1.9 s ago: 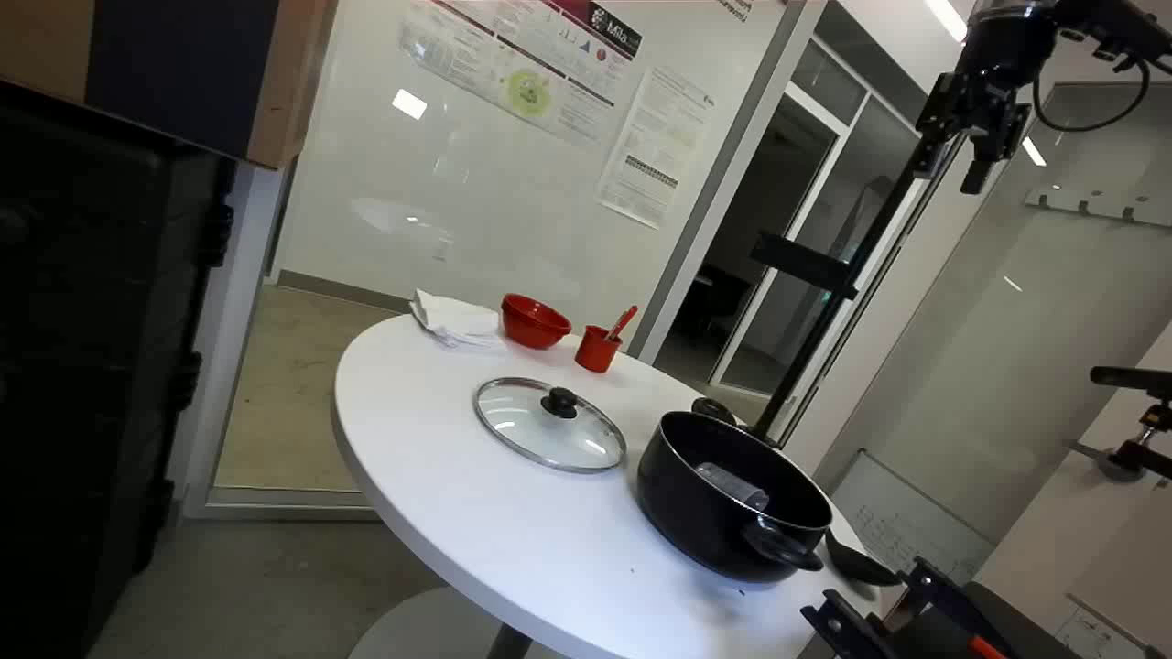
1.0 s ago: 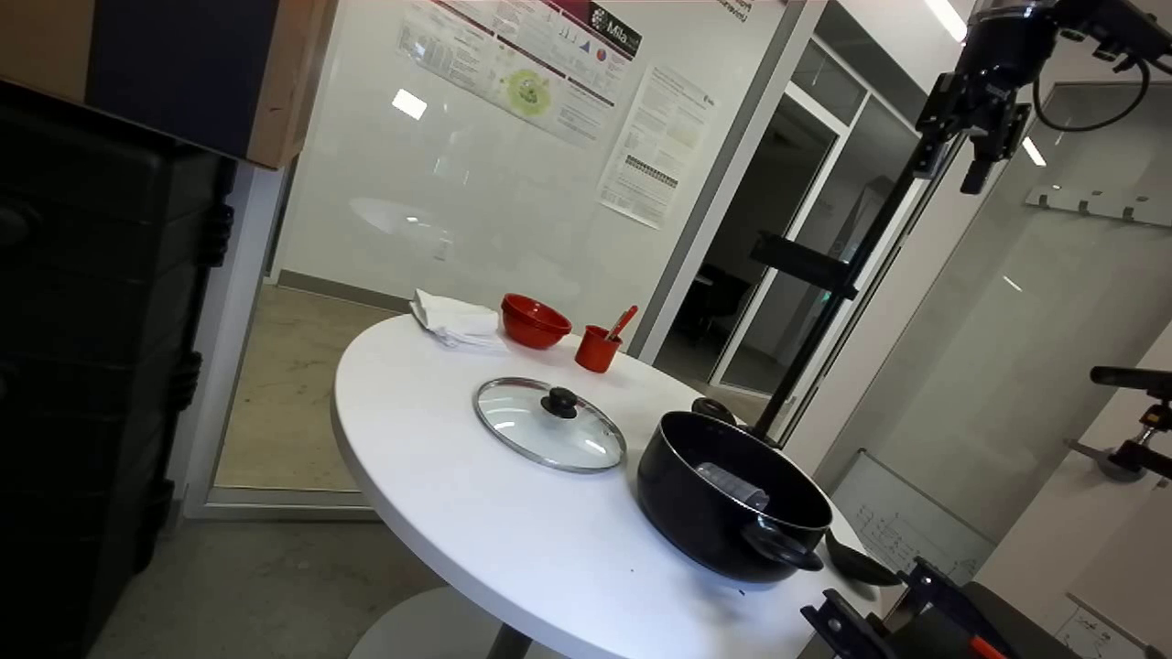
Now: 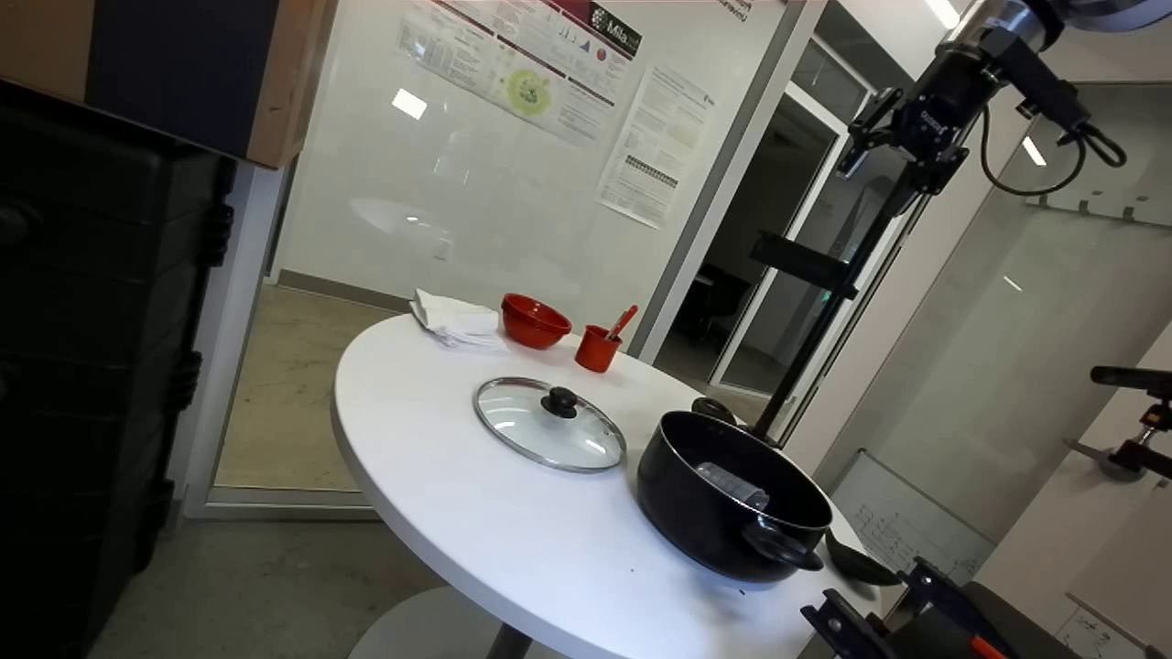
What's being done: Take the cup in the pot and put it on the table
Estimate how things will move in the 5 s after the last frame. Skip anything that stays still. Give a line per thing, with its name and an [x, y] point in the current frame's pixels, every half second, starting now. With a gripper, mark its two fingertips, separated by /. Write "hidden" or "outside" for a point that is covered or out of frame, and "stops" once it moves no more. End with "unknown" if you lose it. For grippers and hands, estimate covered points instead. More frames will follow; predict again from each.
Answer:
gripper: [888, 215]/[842, 183] [879, 273]/[825, 249] [859, 359]/[799, 340] [826, 368]/[773, 356] [827, 363]/[773, 347] [819, 385]/[764, 357] [811, 453]/[751, 422] [791, 476]/[733, 441] [773, 514]/[714, 478] [747, 530]/[706, 504] [721, 515]/[711, 509]

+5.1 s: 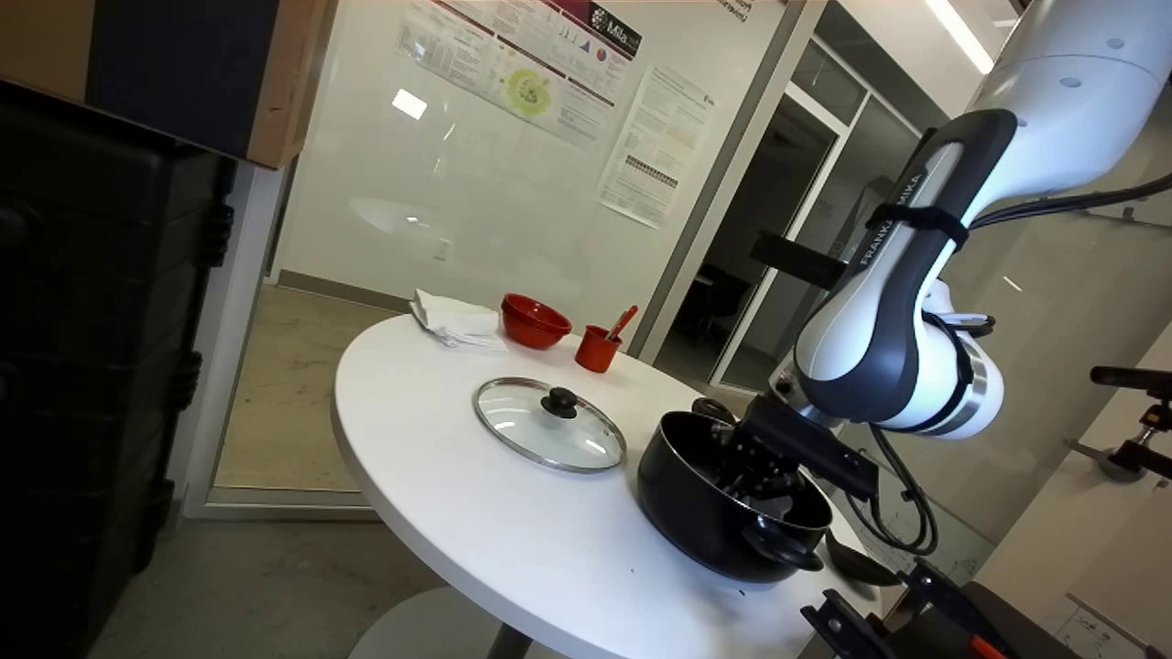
clear plastic measuring cup: [742, 514] [742, 487] [752, 450] [778, 398] [807, 365] [825, 397] [805, 450] [794, 465] [788, 428] [767, 342] [729, 361]
gripper: [718, 507]/[711, 503] [730, 493]/[727, 491] [717, 430]/[714, 428] [736, 380]/[733, 378] [797, 351]/[794, 351] [820, 383]/[817, 383] [800, 453]/[798, 454] [799, 459]/[797, 461] [793, 424]/[791, 426] [773, 329]/[771, 330] [731, 352]/[729, 354]

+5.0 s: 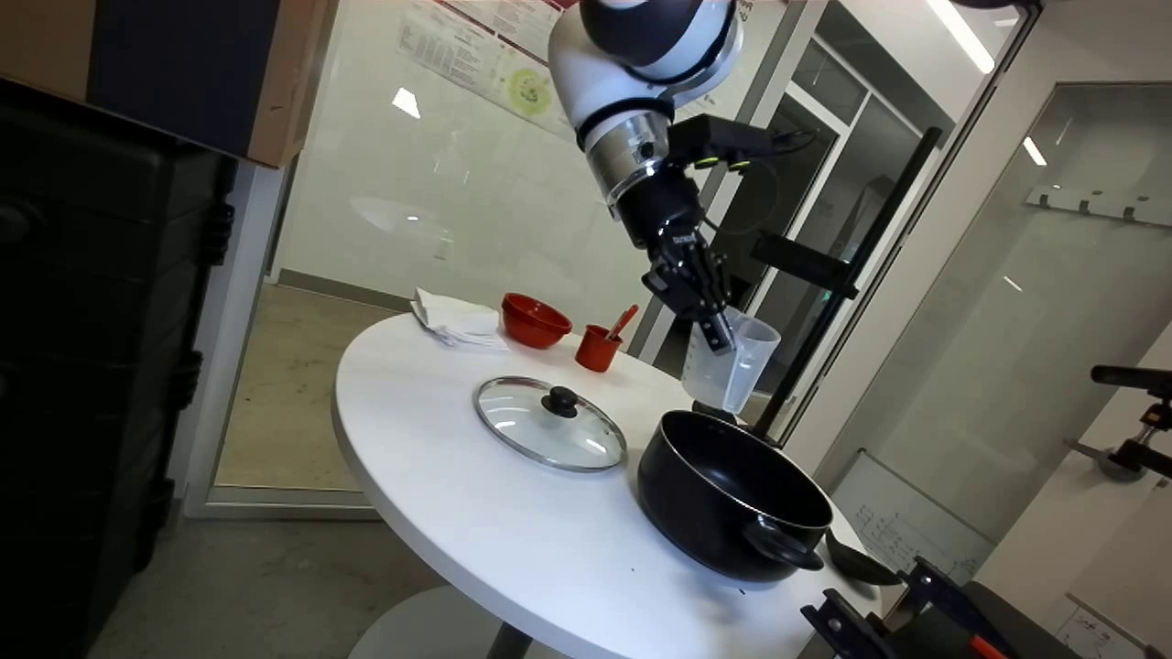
clear plastic measuring cup: [729, 361] [705, 405] [703, 430] [686, 449] [678, 466] [670, 482] [665, 499] [664, 515] [665, 527] stops
gripper: [731, 352]/[729, 354] [707, 398]/[706, 400] [707, 431]/[707, 434] [691, 452]/[692, 455] [687, 451]/[689, 454] [679, 473]/[681, 476] [671, 498]/[673, 501] [666, 491]/[675, 510] [653, 469]/[677, 521] [672, 442]/[696, 499] [718, 404]/[727, 455]

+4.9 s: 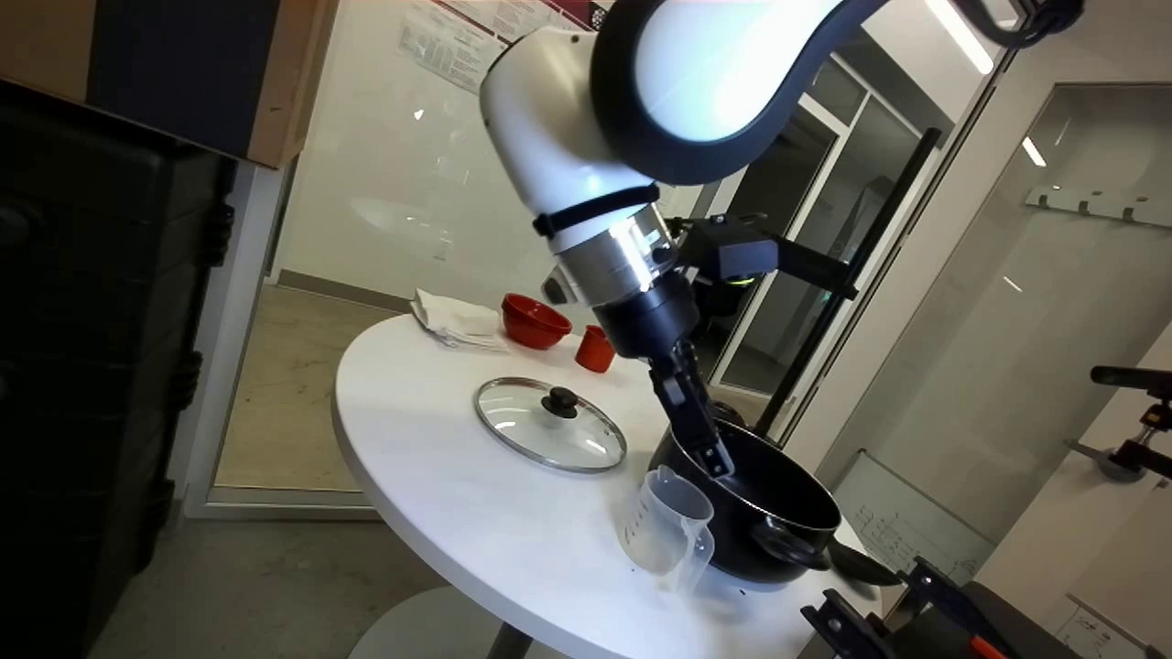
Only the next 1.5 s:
gripper: [706, 417]/[720, 472] [756, 356]/[751, 387] [796, 263]/[769, 257] [806, 198]/[767, 168]

